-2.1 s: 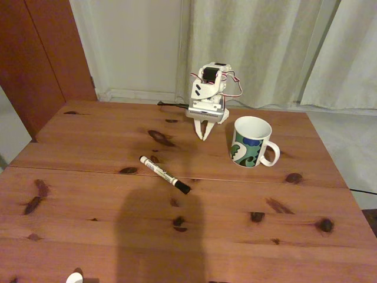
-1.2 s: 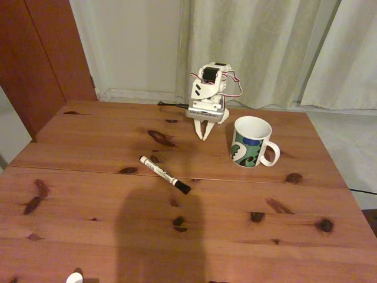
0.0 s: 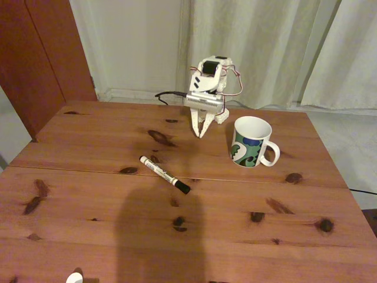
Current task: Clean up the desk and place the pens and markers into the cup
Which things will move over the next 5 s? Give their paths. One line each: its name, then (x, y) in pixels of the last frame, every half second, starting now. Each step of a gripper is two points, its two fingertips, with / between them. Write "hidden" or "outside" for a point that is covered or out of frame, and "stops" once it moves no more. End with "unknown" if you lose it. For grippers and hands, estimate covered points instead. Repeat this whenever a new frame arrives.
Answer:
white marker with black cap: (165, 175) (165, 175) (165, 175) (165, 175) (165, 175) (165, 175) (165, 173) (168, 165) (170, 158) (191, 136) (224, 124)
gripper: (197, 136)/(197, 136) (191, 140)/(191, 140) (179, 159)/(179, 159) (170, 165)/(170, 165) (168, 173)/(168, 173) (168, 174)/(170, 181) (170, 177)/(173, 185) (170, 177)/(171, 180) (171, 174)/(171, 176) (184, 136)/(185, 137) (222, 132)/(223, 130)

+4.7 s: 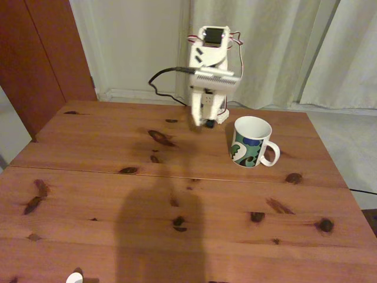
white marker with black cap: (204, 123) (237, 124) (253, 100) (262, 105) (262, 112) (257, 123) (250, 137) (249, 140) stops
gripper: (202, 130)/(203, 131) (238, 132)/(239, 130) (258, 106)/(259, 104) (266, 115)/(268, 112) (269, 115)/(271, 113) (267, 119)/(269, 117) (264, 120)/(268, 116) (228, 110)/(228, 109) (211, 121)/(211, 121) (203, 116)/(203, 116) (201, 128)/(201, 128)

